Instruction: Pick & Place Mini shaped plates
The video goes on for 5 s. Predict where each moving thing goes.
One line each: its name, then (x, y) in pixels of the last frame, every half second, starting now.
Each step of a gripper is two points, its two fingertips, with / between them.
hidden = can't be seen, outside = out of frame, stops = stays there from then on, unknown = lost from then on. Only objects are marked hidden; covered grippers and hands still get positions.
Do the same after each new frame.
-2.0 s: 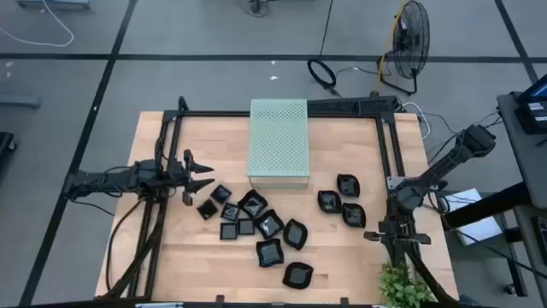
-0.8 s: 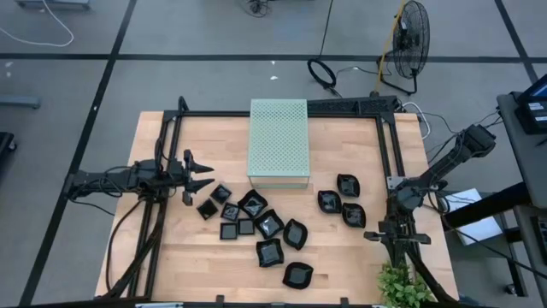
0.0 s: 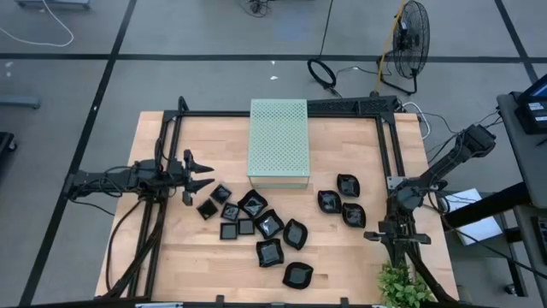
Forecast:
robot's right gripper: (394, 266)/(394, 266) (394, 266)/(394, 266) (394, 266)/(394, 266) (394, 266)/(394, 266) (391, 265)/(390, 265) (382, 262)/(382, 262) (359, 245)/(359, 245) (339, 195)/(339, 195) (342, 181)/(342, 180) (336, 168)/(343, 160) (350, 173)/(359, 169)

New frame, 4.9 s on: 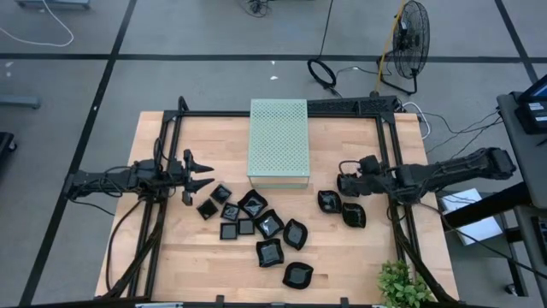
black leaf-shaped mini plate: (348, 185) (348, 185) (348, 185) (344, 182) (338, 158) (316, 131) (299, 121) stops
robot's right gripper: (347, 172)/(357, 167) (350, 182)/(358, 179) (350, 181)/(356, 178) (349, 177)/(350, 176) (342, 152)/(342, 152) (335, 116)/(335, 116) (295, 104)/(295, 104) (299, 107)/(299, 107) (298, 105)/(301, 102) (303, 138)/(305, 130) (348, 179)/(352, 172)

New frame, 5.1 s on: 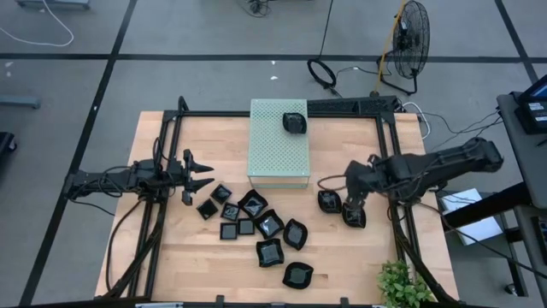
robot's right gripper: (352, 185)/(356, 178) (355, 210)/(359, 204) (354, 213)/(358, 208) (353, 213)/(356, 208) (358, 210)/(361, 205) (357, 207)/(360, 202) (353, 209)/(357, 203) (354, 211)/(358, 206) (356, 212)/(358, 208) (355, 211)/(355, 210) (348, 209)/(348, 209)

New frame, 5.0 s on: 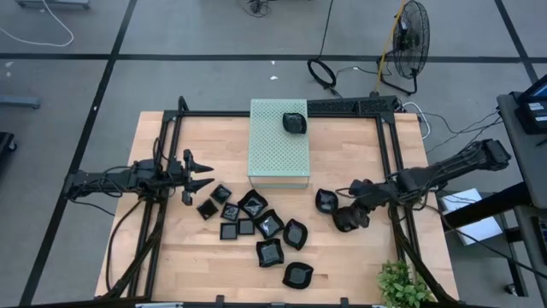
black leaf-shaped mini plate: (345, 219) (324, 183) (303, 146) (295, 118) (295, 122) stops
robot's right gripper: (348, 209)/(348, 209) (325, 175)/(325, 175) (309, 136)/(309, 136) (300, 111)/(300, 111) (300, 112)/(301, 111) (298, 114)/(299, 112) (314, 155)/(316, 150) (335, 186)/(340, 180) (330, 199)/(335, 193) stops

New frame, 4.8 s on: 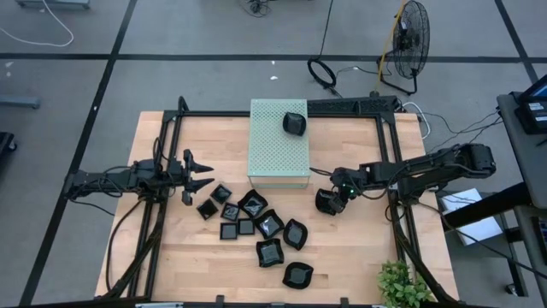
black leaf-shaped mini plate: (327, 202) (327, 202) (327, 202) (327, 202) (327, 202) (327, 202) (328, 202) (328, 202) (327, 203) (324, 202) (307, 185)
robot's right gripper: (330, 200)/(334, 194) (330, 199)/(334, 194) (330, 200)/(334, 194) (329, 199)/(334, 194) (329, 199)/(334, 195) (329, 199)/(334, 194) (331, 197)/(333, 195) (331, 196)/(332, 195) (331, 196)/(331, 196) (328, 194)/(328, 194) (308, 176)/(308, 176)

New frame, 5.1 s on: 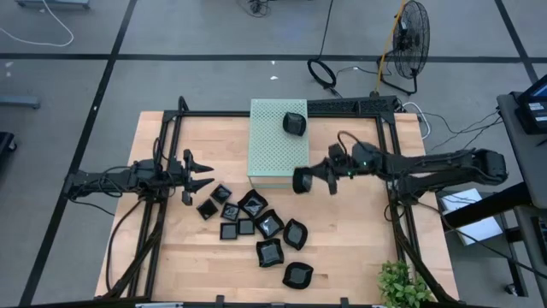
black leaf-shaped mini plate: (303, 181) (293, 141) (293, 123) stops
robot's right gripper: (306, 168)/(306, 168) (298, 122)/(298, 122) (299, 111)/(299, 111) (300, 111)/(301, 110) (291, 127)/(291, 123) (328, 205)/(324, 201) (349, 219)/(346, 215) (353, 217)/(350, 213) (349, 222)/(346, 218) (348, 228)/(345, 225) (352, 234)/(349, 231)

